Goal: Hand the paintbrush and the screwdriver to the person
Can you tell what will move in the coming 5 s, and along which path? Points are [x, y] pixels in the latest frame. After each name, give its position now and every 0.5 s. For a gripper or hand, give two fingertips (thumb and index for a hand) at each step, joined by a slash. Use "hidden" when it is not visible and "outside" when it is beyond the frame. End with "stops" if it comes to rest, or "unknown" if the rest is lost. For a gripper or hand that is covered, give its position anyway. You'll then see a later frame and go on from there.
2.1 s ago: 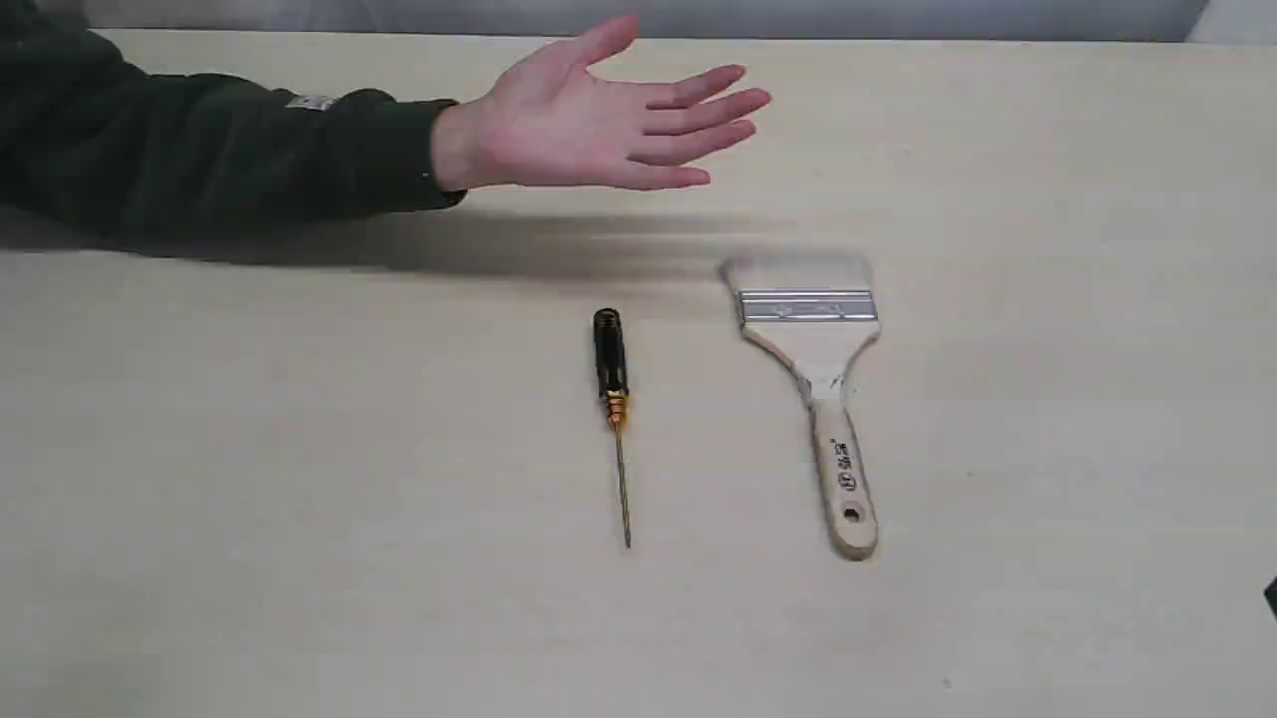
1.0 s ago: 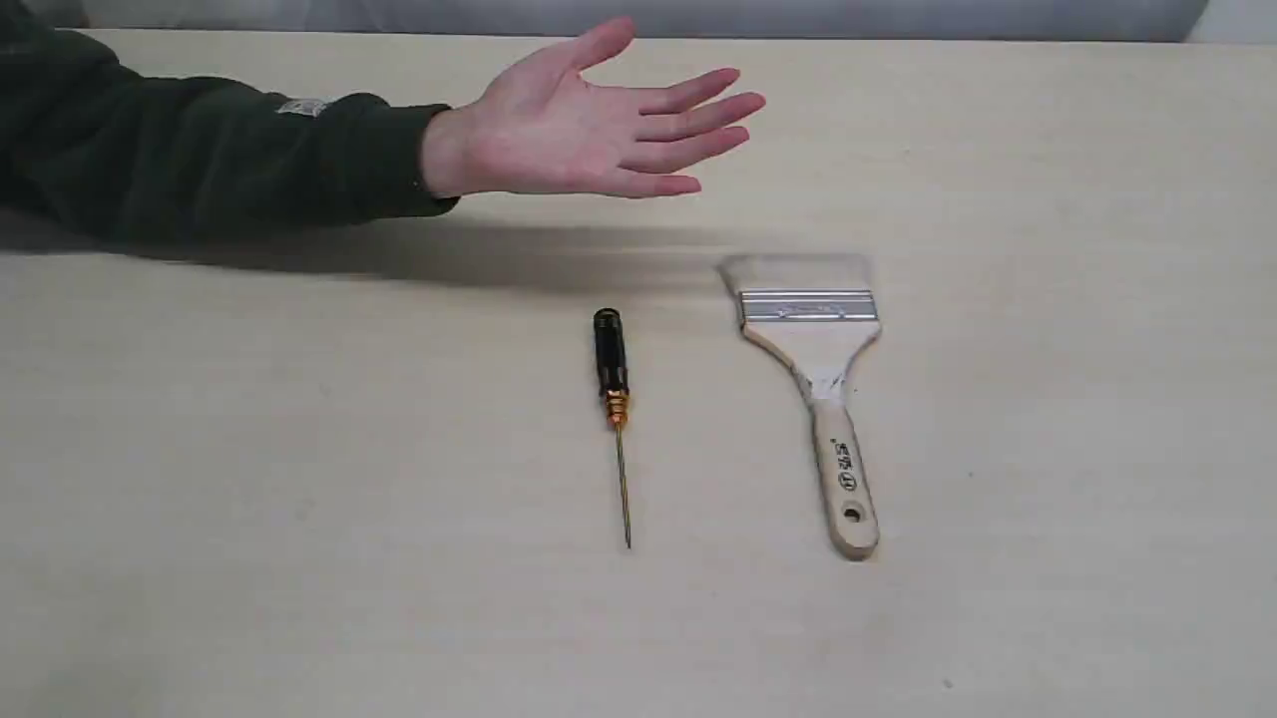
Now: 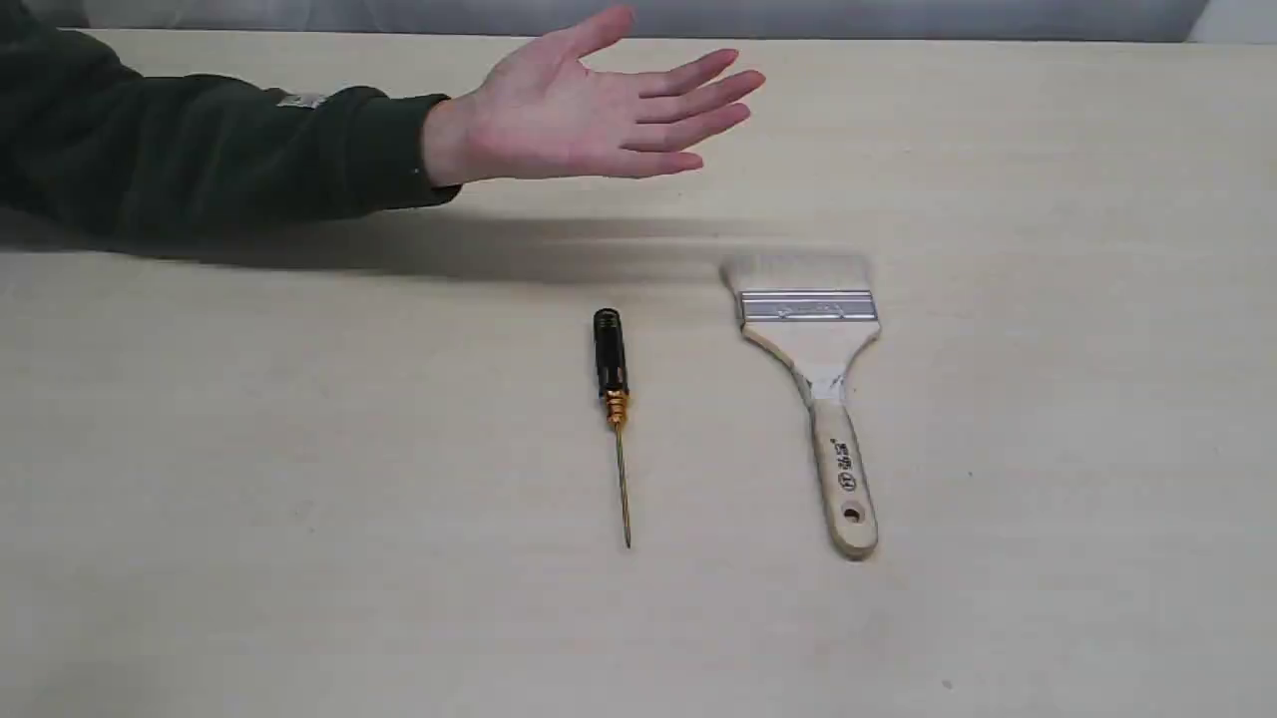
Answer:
robot's right gripper: outside outside outside outside outside [1178, 73]/[1186, 75] [918, 199]/[925, 199] [836, 317]/[865, 316] [815, 314]/[891, 315] [814, 355]/[890, 359] [779, 390]/[855, 390]

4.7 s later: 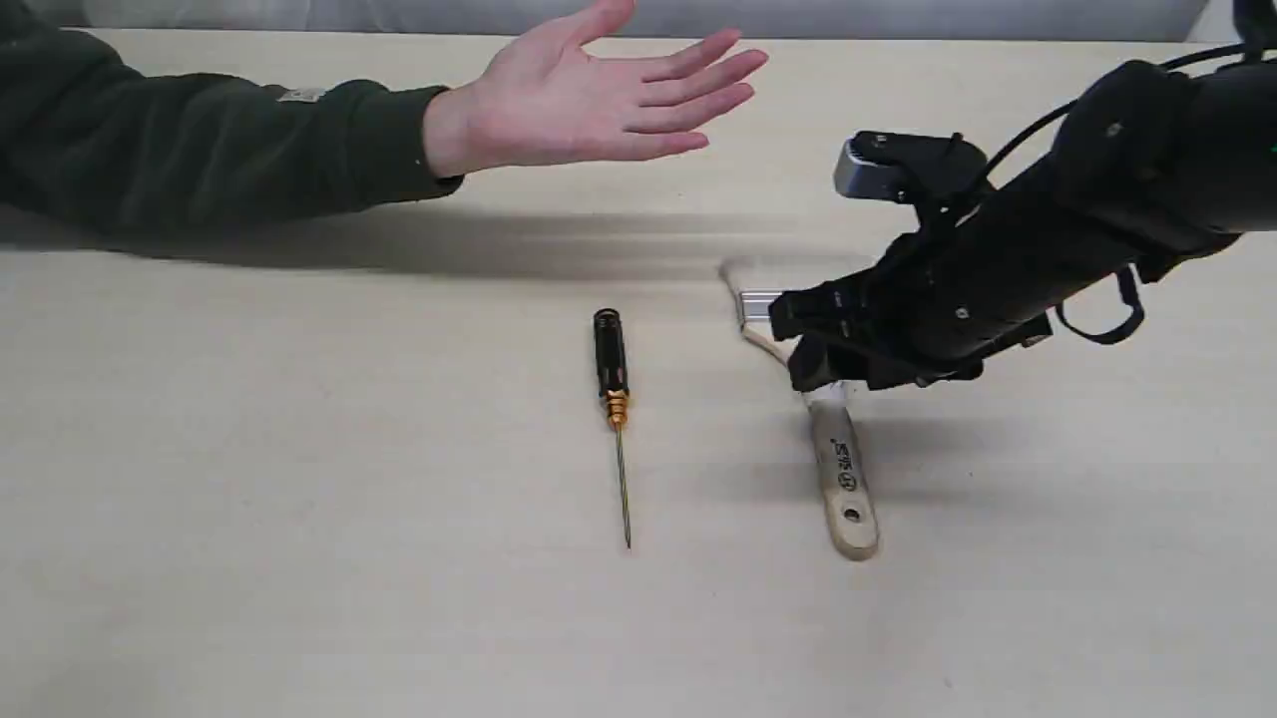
wide paintbrush with wooden handle: [818, 389] [818, 389] [822, 387] [825, 385] [870, 302] [931, 200] [913, 84] [764, 20] [662, 46] [649, 73] [522, 58]
person's hand: [632, 2]/[738, 34] [635, 2]/[740, 34] [633, 4]/[738, 36] [631, 6]/[737, 38] [632, 9]/[735, 42] [631, 12]/[736, 47] [632, 13]/[740, 57] [631, 16]/[745, 68] [622, 24]/[746, 68] [612, 32]/[744, 61] outside
robot's right gripper: [791, 376]/[866, 377] [791, 397]/[868, 397] [796, 396]/[856, 395] [817, 398]/[864, 393] [845, 320]/[894, 314] [908, 224]/[964, 220] [919, 108]/[978, 107] [709, 29]/[763, 25] [629, 55]/[677, 49] [606, 76]/[684, 67] outside

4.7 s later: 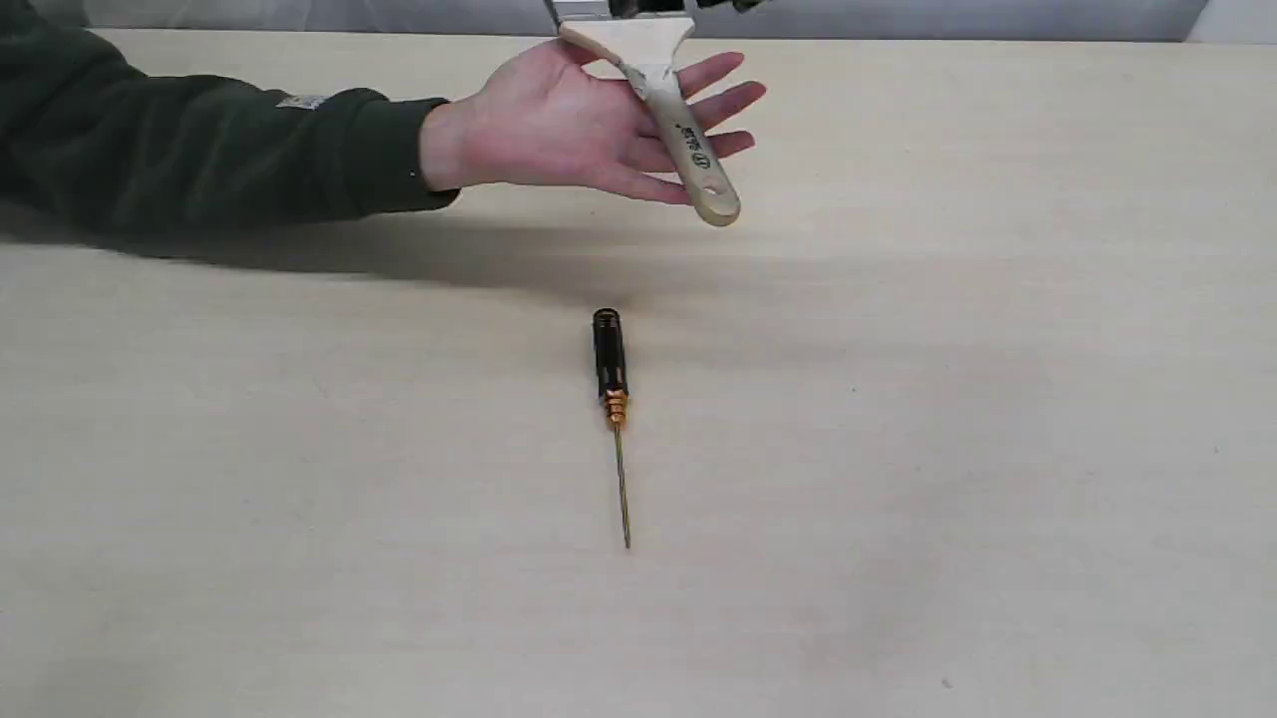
wide paintbrush with wooden handle: [651, 76] [436, 47] [222, 18] hidden hidden hidden hidden hidden hidden hidden hidden
black and gold screwdriver: [615, 415] [615, 415] [615, 415] [615, 415] [615, 415] [617, 414] [620, 413] [641, 413] [688, 413] [690, 306] [682, 156]
person's hand: [609, 34]/[742, 58] outside outside outside outside outside outside outside [636, 2]/[740, 48] [641, 11]/[746, 64] [637, 23]/[748, 85]
robot's right gripper: outside [673, 73]/[767, 61] [672, 266]/[752, 248] [607, 362]/[682, 341] [574, 356]/[647, 340] [593, 384]/[665, 368] [582, 381]/[653, 364] [628, 392]/[665, 380] [649, 390]/[677, 378] [664, 294]/[696, 282] [623, 95]/[658, 86]

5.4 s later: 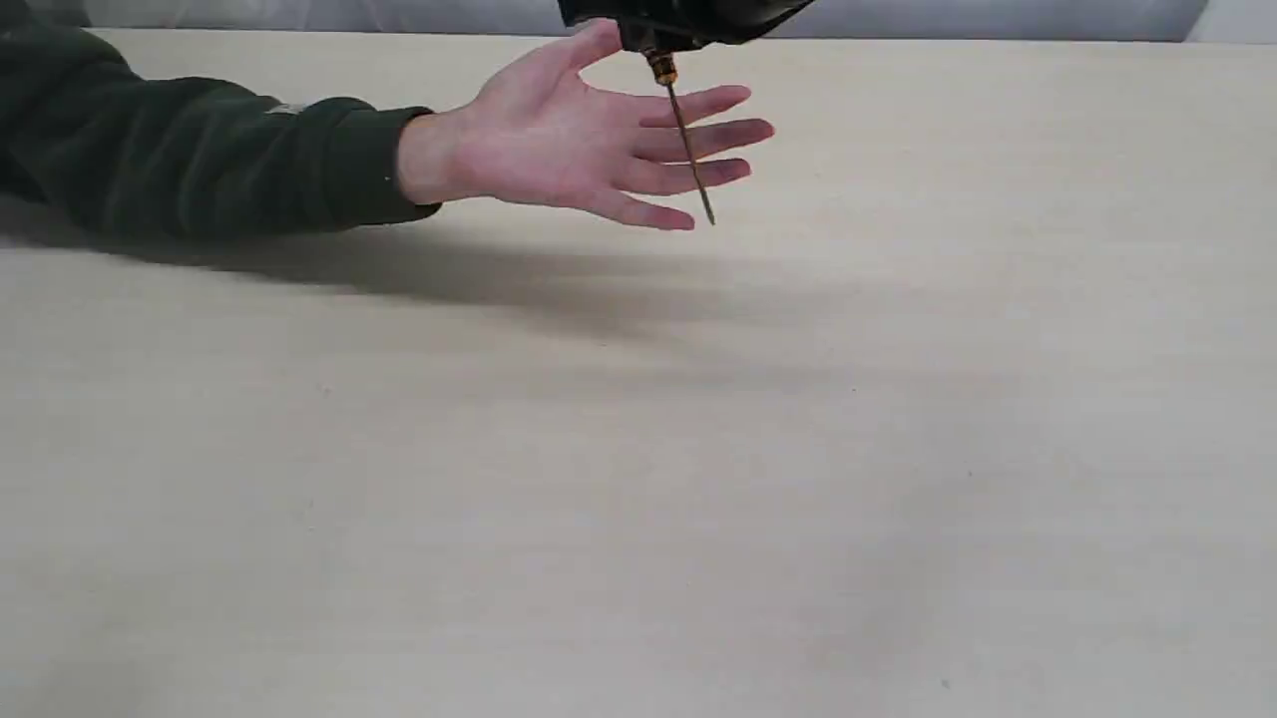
black and gold screwdriver: [664, 72] [651, 112] [616, 96] [581, 80] [553, 68] hidden hidden hidden hidden hidden hidden
person's hand: [620, 28]/[748, 92] [617, 64]/[750, 100] [601, 42]/[681, 78] [585, 21]/[612, 57] [573, 4]/[557, 40] outside outside outside outside outside outside
robot's right gripper: [619, 38]/[652, 33] [615, 94]/[645, 88] [597, 59]/[676, 43] [683, 9]/[715, 2] [856, 5]/[865, 4] [1082, 174]/[1092, 172] [1233, 272]/[1241, 268] outside [1227, 409]/[1236, 403] [1206, 429]/[1215, 423] [1206, 429]/[1215, 423]

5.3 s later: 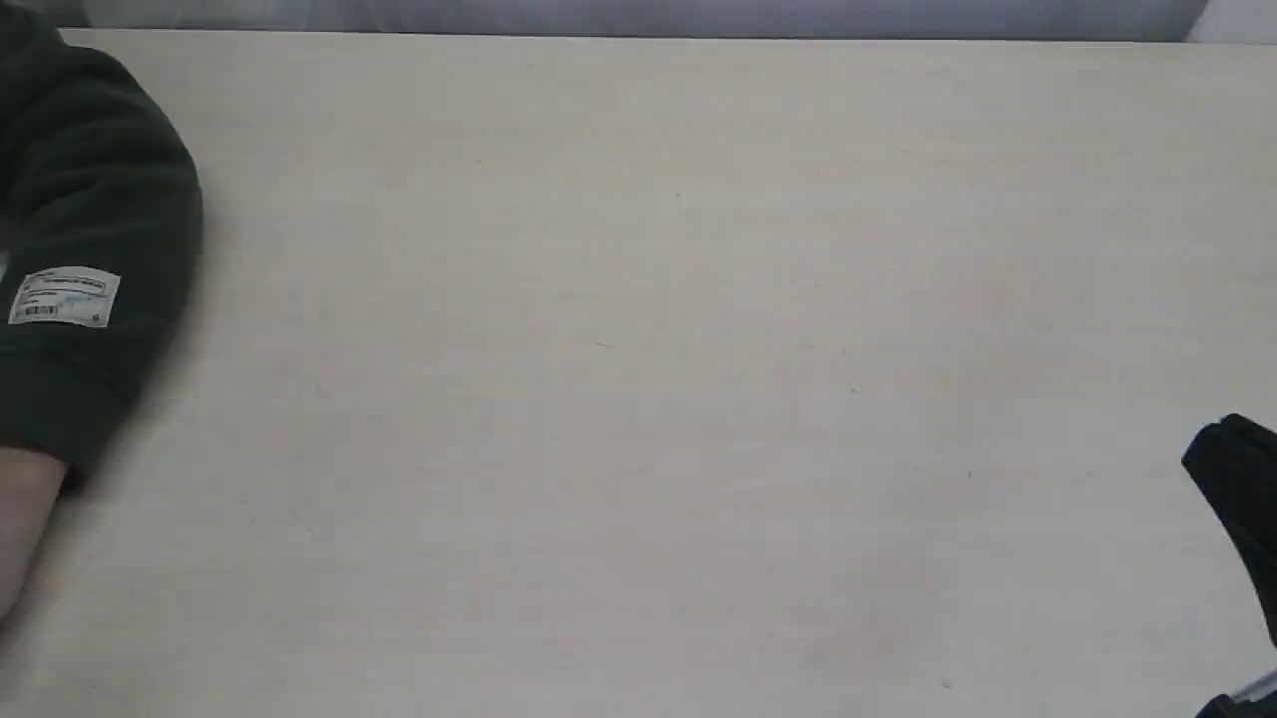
robot's right gripper: [1212, 449]/[1223, 444] outside outside stops

